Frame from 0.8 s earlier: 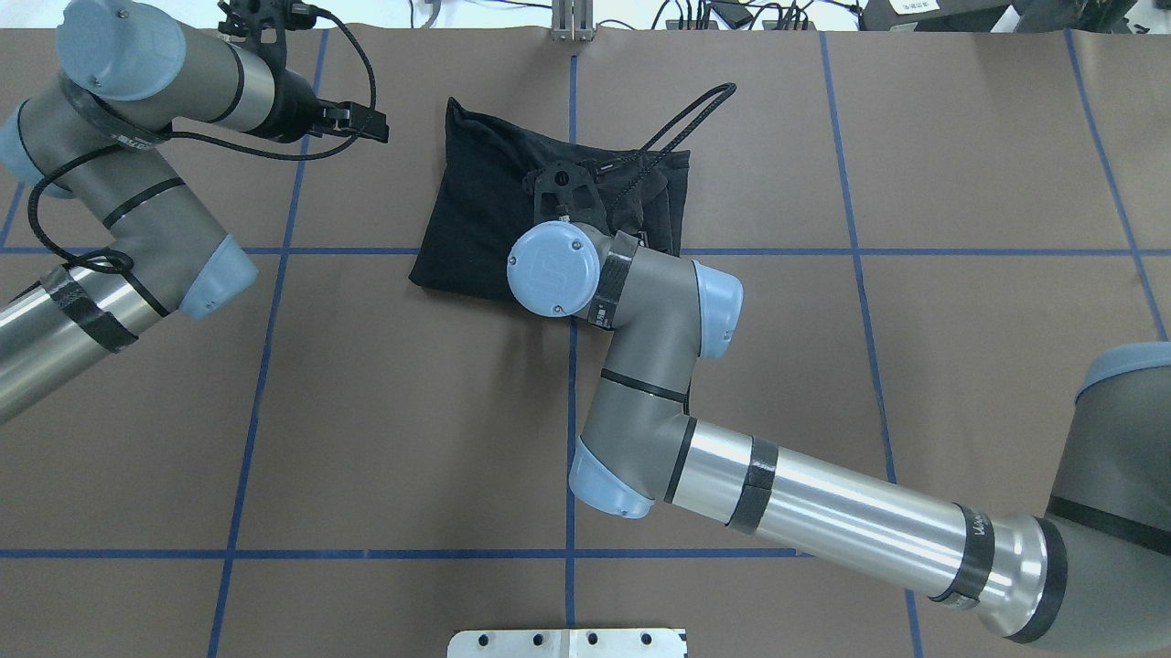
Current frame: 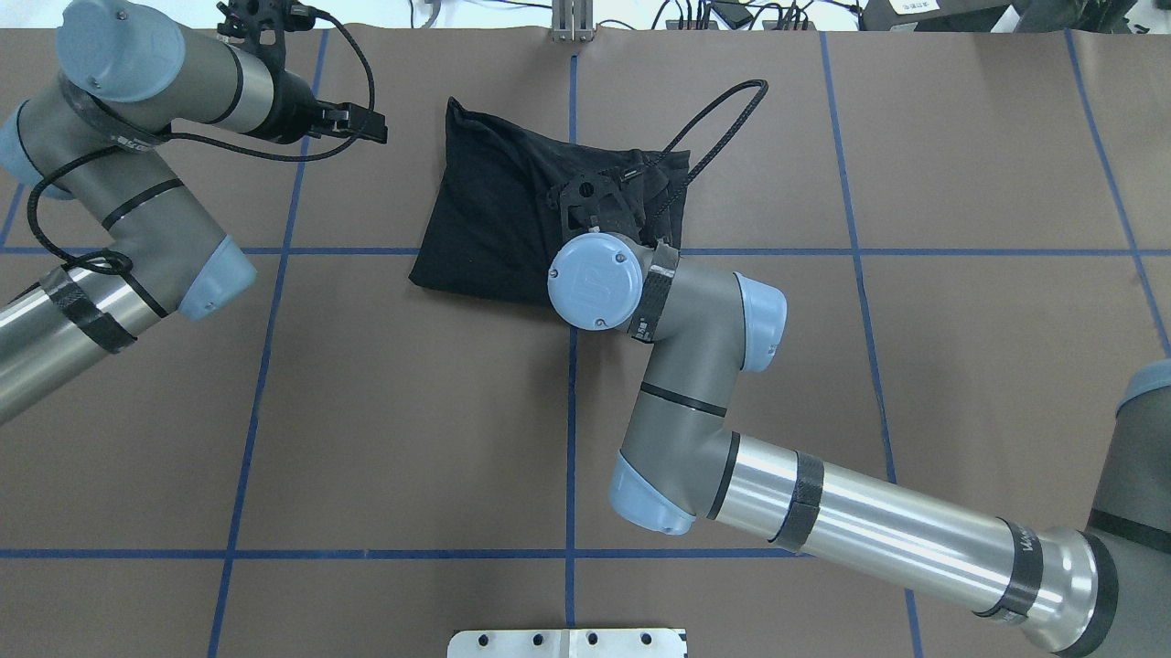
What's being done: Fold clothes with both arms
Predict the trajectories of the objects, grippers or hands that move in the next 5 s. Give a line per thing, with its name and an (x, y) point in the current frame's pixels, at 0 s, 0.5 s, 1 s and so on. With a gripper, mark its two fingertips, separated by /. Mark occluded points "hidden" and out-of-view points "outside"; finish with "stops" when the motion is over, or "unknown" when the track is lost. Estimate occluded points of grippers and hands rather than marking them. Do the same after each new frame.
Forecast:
black garment: (553, 218) (554, 218) (573, 203) (582, 198) stops
robot's left gripper: (325, 130)/(385, 136) (324, 131)/(384, 137) (324, 131)/(384, 137) (323, 132)/(383, 138) (308, 139)/(369, 146) (222, 153)/(291, 176) (85, 151)/(164, 180) outside outside outside outside
robot's right gripper: (618, 259)/(625, 257) (650, 202)/(651, 201) (684, 143)/(685, 143) (683, 142)/(709, 136) (679, 123)/(743, 115) (794, 129)/(866, 118) (961, 175)/(1034, 159) outside outside outside outside

